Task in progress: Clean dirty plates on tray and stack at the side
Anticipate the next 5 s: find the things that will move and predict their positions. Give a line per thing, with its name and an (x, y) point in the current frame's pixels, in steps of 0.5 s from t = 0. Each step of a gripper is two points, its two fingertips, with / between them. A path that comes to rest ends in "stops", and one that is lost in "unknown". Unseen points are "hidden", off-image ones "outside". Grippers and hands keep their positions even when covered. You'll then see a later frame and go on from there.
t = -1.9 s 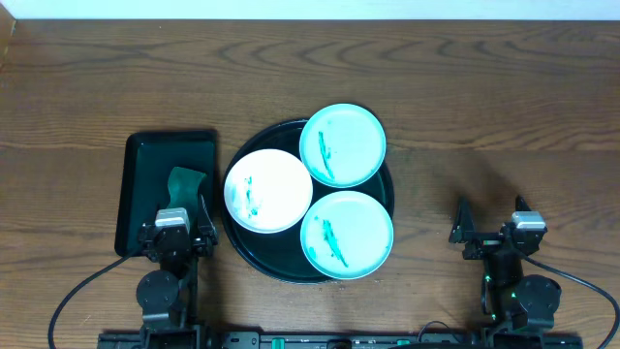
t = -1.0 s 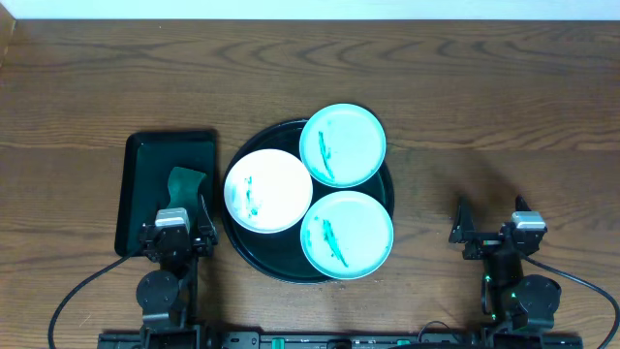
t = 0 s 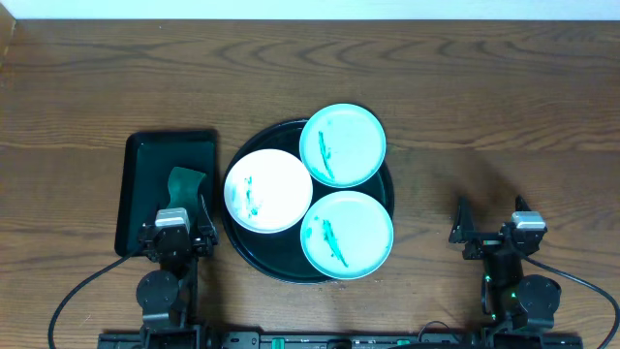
robot's left gripper: (161, 199)/(201, 196) (161, 199)/(201, 196) (161, 199)/(201, 196) (161, 199)/(201, 196) (160, 200)/(200, 196) (147, 171)/(191, 168) (142, 147)/(186, 146) (154, 151)/(195, 151) (171, 145)/(210, 144) (129, 155)/(169, 145) (130, 170)/(167, 159)
robot's right gripper: (462, 197)/(515, 198) (462, 197)/(515, 198) (462, 197)/(515, 198) (462, 197)/(515, 198) (464, 195)/(518, 195) (471, 183)/(531, 179) (460, 140)/(515, 131) (447, 119)/(495, 115) (416, 118)/(449, 119) (331, 138)/(351, 138) (302, 180)/(312, 179)

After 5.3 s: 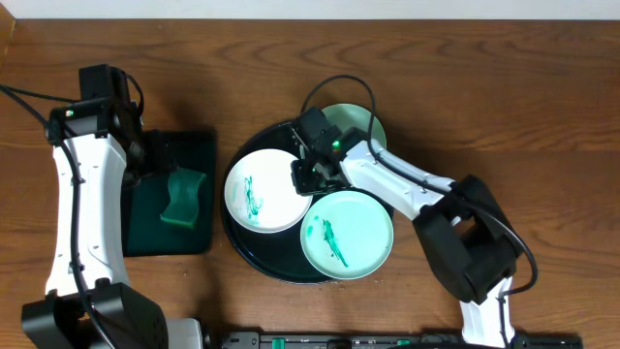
green sponge: (183, 198) (183, 198) (183, 198) (183, 198) (183, 199) (182, 197) (175, 186) (170, 176) (181, 175) (193, 173) (221, 179)
robot's left gripper: (130, 170)/(167, 159) (128, 170)/(166, 159) (128, 169)/(166, 158) (130, 169)/(167, 158) (155, 183)/(184, 178) (180, 195)/(194, 193) (184, 195)/(186, 195) (168, 169)/(170, 168) (175, 169)/(177, 168) (183, 167)/(185, 166) (242, 180)/(244, 179)

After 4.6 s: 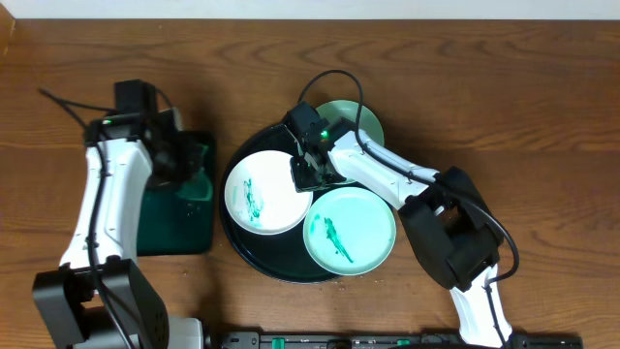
white plate: (268, 193) (268, 193) (268, 193) (268, 193) (267, 194) (267, 194) (266, 193) (266, 194) (266, 194) (266, 198) (271, 173)
green sponge: (195, 173) (227, 181) (259, 190) (265, 194) (252, 197) (264, 193) (261, 192) (270, 186) (248, 191) (191, 164) (169, 160)
robot's left gripper: (195, 165)/(197, 164) (247, 190)/(249, 189) (274, 188)/(276, 187) (257, 186)/(259, 186) (253, 195)/(255, 195) (265, 181)/(267, 181) (256, 196)/(258, 196) (268, 179)/(270, 179) (249, 187)/(251, 187) (189, 145)/(191, 144) (158, 151)/(160, 149)
robot's right gripper: (308, 184)/(308, 184) (308, 184)/(308, 184) (308, 183)/(308, 183) (307, 183)/(307, 183) (307, 183)/(307, 183) (306, 183)/(306, 183) (306, 183)/(306, 183) (306, 183)/(306, 183) (306, 183)/(306, 183) (304, 185)/(304, 185) (306, 150)/(306, 150)

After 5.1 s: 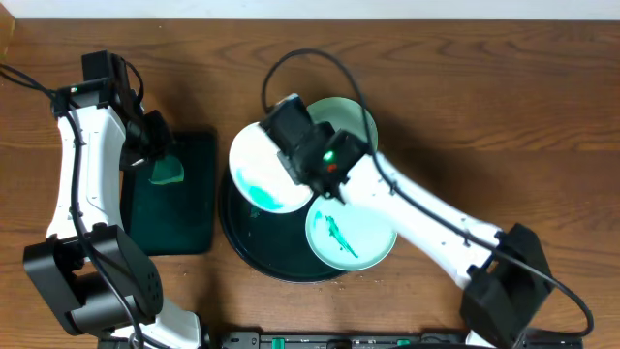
white plate: (272, 167) (269, 167) (267, 172) (273, 166) (362, 100) (454, 127) (448, 159) (447, 168) stops
mint green plate: (335, 139) (335, 139) (335, 139) (335, 139) (335, 139) (335, 139) (335, 139) (335, 139) (335, 139) (331, 143) (301, 155)
green sponge: (167, 161) (167, 161) (167, 163) (168, 164) (169, 164) (184, 158) (194, 155) stops
robot's left gripper: (158, 151)/(160, 149) (158, 151)/(160, 149) (158, 153)/(160, 152) (158, 154)/(161, 153) (161, 153)/(163, 152) (178, 147)/(180, 146) (189, 142)/(191, 141) stops
robot's right gripper: (308, 144)/(308, 144) (292, 149)/(292, 149) (293, 156)/(293, 156) (311, 142)/(311, 142) (418, 100)/(418, 100) (501, 140)/(501, 140) (490, 172)/(490, 172) (460, 116)/(481, 120) (373, 108)/(393, 106) (366, 131)/(366, 131) (340, 141)/(340, 141)

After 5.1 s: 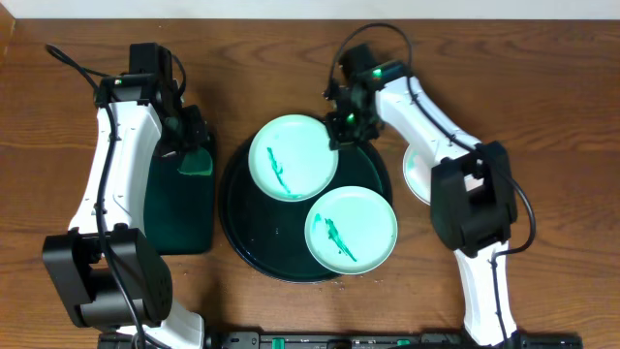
mint green plate: (294, 158) (290, 168) (293, 168) (293, 168) (293, 168) (293, 168) (293, 168) (296, 165) (301, 140) (310, 126) (308, 132)
green sponge: (196, 154) (225, 153) (266, 160) (279, 169) (292, 167) (290, 159) (250, 129) (192, 141) (175, 146) stops
robot's left gripper: (191, 141)/(193, 140) (222, 139)/(224, 138) (269, 156)/(272, 155) (284, 166)/(286, 165) (270, 171)/(272, 171) (288, 156)/(290, 155) (256, 128)/(258, 128) (180, 134)/(183, 133) (168, 136)/(170, 135) stops
robot's right gripper: (332, 146)/(332, 146) (332, 161)/(332, 161) (332, 162)/(332, 162) (332, 162)/(332, 162) (332, 162)/(332, 162) (332, 162)/(332, 162) (332, 162)/(332, 162) (335, 160)/(335, 160) (342, 120)/(342, 120) (329, 114)/(329, 114) (334, 119)/(334, 119)

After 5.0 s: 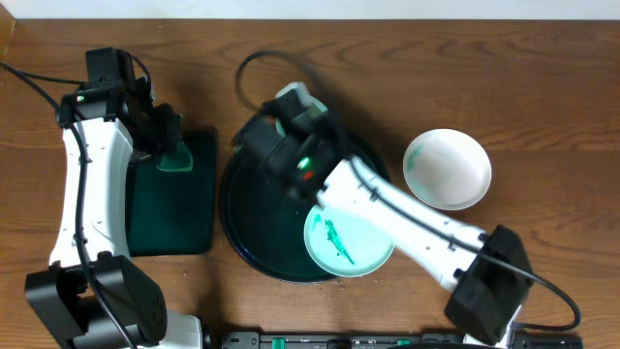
mint green plate: (308, 132) (351, 113) (460, 125) (453, 171) (448, 168) stops
mint green plate: (351, 233) (351, 233) (351, 233) (351, 233) (351, 233) (351, 233) (347, 224) (327, 187) (311, 187) stops
green sponge: (174, 146) (174, 146) (174, 146) (174, 146) (174, 146) (174, 146) (174, 146) (178, 147) (207, 150) (260, 156) (283, 174)
robot's left gripper: (168, 136)/(170, 135) (168, 136)/(170, 135) (168, 137)/(170, 136) (168, 136)/(170, 135) (168, 136)/(170, 135) (168, 136)/(170, 135) (168, 136)/(170, 135) (168, 136)/(171, 135) (199, 139)/(201, 138) (263, 150)/(266, 149) (285, 168)/(287, 168)
robot's right gripper: (334, 119)/(334, 119) (398, 103)/(398, 103) (512, 133)/(512, 133) (497, 180)/(497, 180) (428, 176)/(444, 181) (385, 218)/(402, 218) (389, 221)/(391, 221) (365, 169)/(365, 169) (351, 184)/(351, 184) (347, 180)/(347, 180) (347, 180)/(347, 180)

